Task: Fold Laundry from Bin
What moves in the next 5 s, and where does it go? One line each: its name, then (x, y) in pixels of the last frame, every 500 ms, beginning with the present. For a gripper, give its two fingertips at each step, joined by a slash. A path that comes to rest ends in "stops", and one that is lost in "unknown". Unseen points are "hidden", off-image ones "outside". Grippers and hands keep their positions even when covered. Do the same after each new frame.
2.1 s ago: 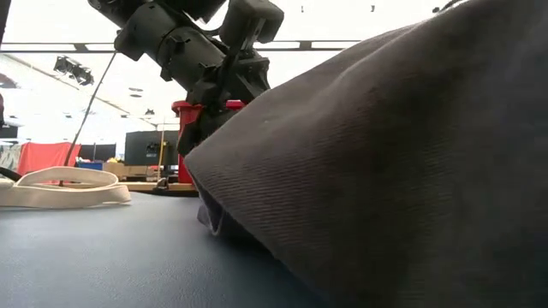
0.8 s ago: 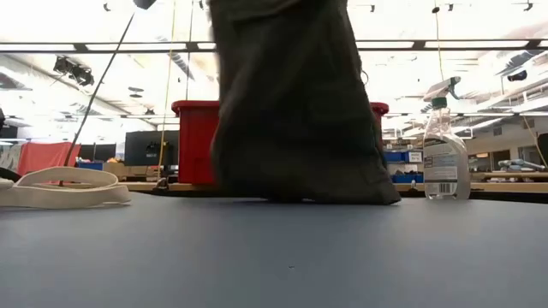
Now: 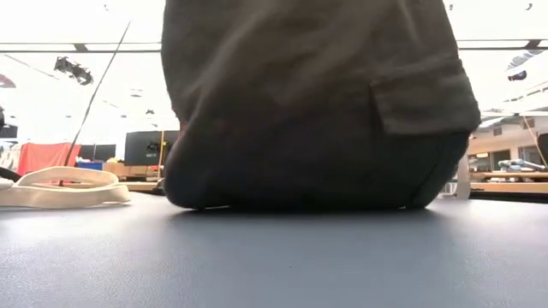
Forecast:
dark grey cargo shorts: (315, 94) (336, 94) (344, 94) (332, 94) (291, 87) (288, 103) (288, 145) (277, 176) (271, 180) (294, 181) (308, 182)
robot's left gripper: (255, 4)/outside outside outside outside outside (231, 26)/(230, 17) (241, 107)/(244, 103) (243, 175)/(245, 173) (240, 153)/(249, 147) (245, 127)/(256, 115) (259, 163)/(273, 151)
robot's right gripper: outside outside outside outside outside outside (330, 92)/(331, 95) (330, 180)/(337, 185) (320, 115)/(332, 131) (318, 181)/(330, 192) (409, 129)/(417, 141)

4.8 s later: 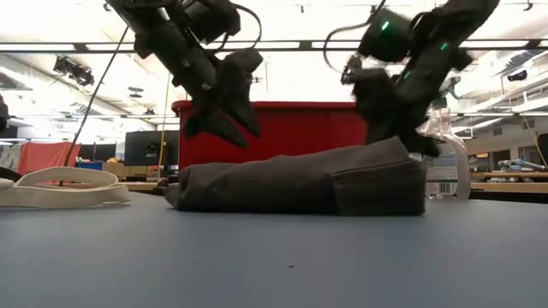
folded navy garment: hidden hidden hidden hidden hidden hidden (479, 82) (345, 73) (310, 102) (300, 141) (296, 157)
robot's left gripper: (248, 146)/(261, 134) (267, 196)/(282, 187) (298, 105)/(310, 84) (310, 6)/outside (299, 7)/outside (253, 35)/outside (257, 50)/(268, 16) (236, 28)/outside (241, 33)/(251, 8) (262, 118)/(274, 107) (244, 105)/(253, 95)
robot's right gripper: (364, 159)/(375, 170) (490, 94)/(491, 110) outside outside outside outside (431, 53)/(428, 57) (303, 34)/(304, 38) (297, 124)/(299, 127) (299, 138)/(305, 149) (289, 91)/(297, 104)

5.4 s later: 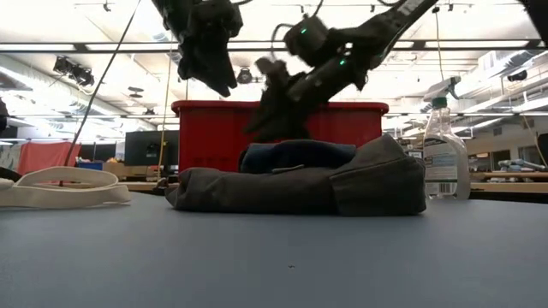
dark grey cargo shorts: (308, 182) (355, 185) (447, 191) (457, 192) (457, 192) (457, 192) (478, 194) (492, 195) stops
folded navy garment: (296, 157) (337, 154) (462, 152) (473, 151) (473, 151) (473, 151) (502, 150) (522, 150) stops
red plastic bin: (281, 142) (281, 142) (281, 142) (281, 142) (281, 142) (281, 142) (281, 142) (281, 142) (281, 142) (277, 147) (271, 151)
robot's left gripper: (229, 95)/(235, 87) (230, 85)/(237, 74) (229, 34)/(236, 17) (220, 27)/(226, 10) (219, 23)/(225, 7) (218, 24)/(225, 9) (213, 32)/(222, 18) (232, 60)/(241, 51) (237, 73)/(245, 68) (235, 133)/(243, 128) (199, 132)/(206, 124)
robot's right gripper: (242, 128)/(250, 138) (281, 196)/(285, 200) (382, 189)/(385, 193) (353, 112)/(355, 118) (319, 108)/(321, 114) (318, 185)/(319, 186) (411, 142)/(411, 144) (318, 23)/(319, 30) (320, 53)/(322, 58) (316, 48)/(319, 54) (317, 58)/(319, 64)

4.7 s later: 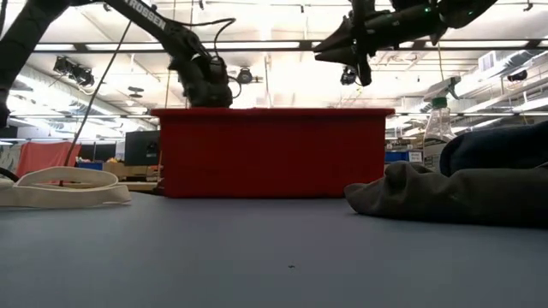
light blue shorts with tag: hidden hidden hidden hidden (244, 96) (250, 43) (223, 73) (212, 175) (227, 173) (241, 171) (270, 154)
robot's left gripper: (215, 143)/(222, 138) (213, 108)/(220, 103) (211, 157)/(219, 155) (203, 184)/(209, 184) (231, 111)/(231, 111) outside outside (202, 143)/(202, 140) (231, 125)/(230, 120) (239, 119)/(239, 113) (242, 91)/(241, 72)
robot's right gripper: (315, 48)/(316, 55) (313, 49)/(316, 55) (329, 66)/(338, 75) (340, 73)/(349, 82) (332, 66)/(339, 78) (320, 49)/(322, 65) (315, 29)/(314, 48) (320, 53)/(326, 74) (264, 75)/(276, 106) (239, 99)/(253, 130) (268, 44)/(268, 47)

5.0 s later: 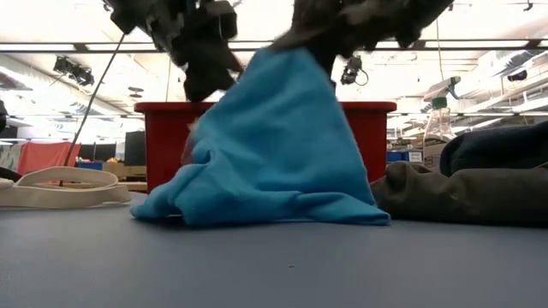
light blue shorts with tag: (270, 154) (324, 92) (378, 44) (405, 44) (355, 36) (312, 69) (269, 101) (256, 148) (255, 170) (262, 145) (275, 102)
robot's left gripper: (242, 91)/(241, 72) (269, 2)/outside (309, 34)/outside (338, 18)/outside outside outside (242, 4)/(242, 4) (190, 86)/(190, 84) (180, 115)/(173, 100) (193, 149)/(161, 139) (191, 119)/(189, 119)
robot's right gripper: (268, 44)/(268, 47) outside outside outside outside outside (308, 23)/(308, 25) (294, 87)/(295, 89) (317, 116)/(317, 118) (301, 110)/(301, 113) (310, 92)/(310, 95)

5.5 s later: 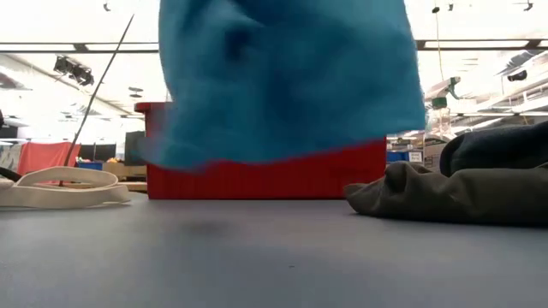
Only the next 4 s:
light blue shorts with tag: (287, 60) (248, 81) (212, 82) (245, 81) (251, 81) (269, 47) (248, 73) (223, 161) (225, 181)
robot's left gripper: outside outside outside outside outside outside outside (186, 36)/outside (185, 39)/(182, 2)
robot's right gripper: outside outside outside outside outside outside outside (199, 130)/(205, 142) (219, 111)/(233, 139)

